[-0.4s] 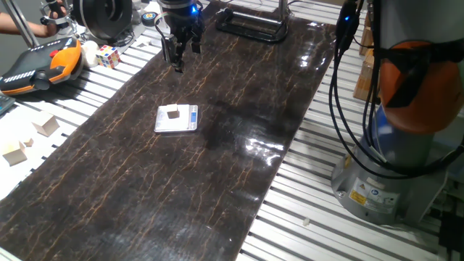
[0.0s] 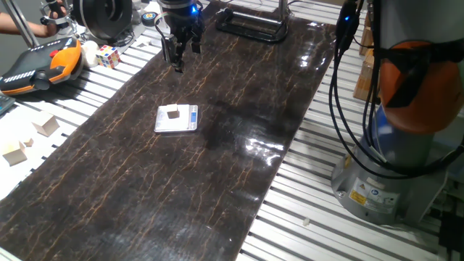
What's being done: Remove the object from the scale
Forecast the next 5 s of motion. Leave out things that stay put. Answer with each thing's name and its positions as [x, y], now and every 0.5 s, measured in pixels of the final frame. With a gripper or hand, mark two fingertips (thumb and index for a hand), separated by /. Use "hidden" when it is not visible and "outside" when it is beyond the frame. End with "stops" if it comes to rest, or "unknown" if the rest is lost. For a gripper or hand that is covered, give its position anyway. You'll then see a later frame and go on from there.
human hand: [55, 25]/[64, 9] [55, 25]/[64, 9] [55, 25]/[64, 9] [55, 24]/[64, 9] [55, 24]/[64, 9] [55, 24]/[64, 9] [55, 24]/[64, 9] [55, 24]/[64, 9] [47, 15]/[55, 3] outside outside
gripper: [180, 72]/[198, 54] [180, 72]/[198, 54] [180, 72]/[198, 54] [180, 72]/[198, 54] [180, 72]/[198, 54] [183, 73]/[196, 55] [189, 71]/[193, 62] [191, 66]/[191, 66] [190, 66]/[190, 66] [190, 67]/[190, 67] [185, 72]/[187, 70]

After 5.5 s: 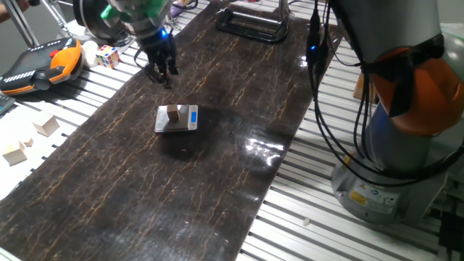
small wooden block: [173, 112] [173, 112] [173, 112] [174, 112] [171, 113] [171, 124] [169, 135] [169, 143] stops
human hand: outside [29, 10]/[33, 1] [31, 13]/[35, 3] [33, 16]/[35, 5] [31, 14]/[32, 4] [28, 16]/[30, 5] [28, 20]/[32, 8] [29, 20]/[34, 8] outside outside outside
gripper: [170, 86]/[176, 75] [167, 98]/[172, 86] [169, 112]/[175, 99] [171, 116]/[176, 103] [171, 117]/[174, 110] [170, 127]/[174, 119] [166, 142]/[172, 134] [165, 146]/[173, 137] [163, 140]/[174, 125] [173, 111]/[176, 107] [182, 85]/[182, 85]

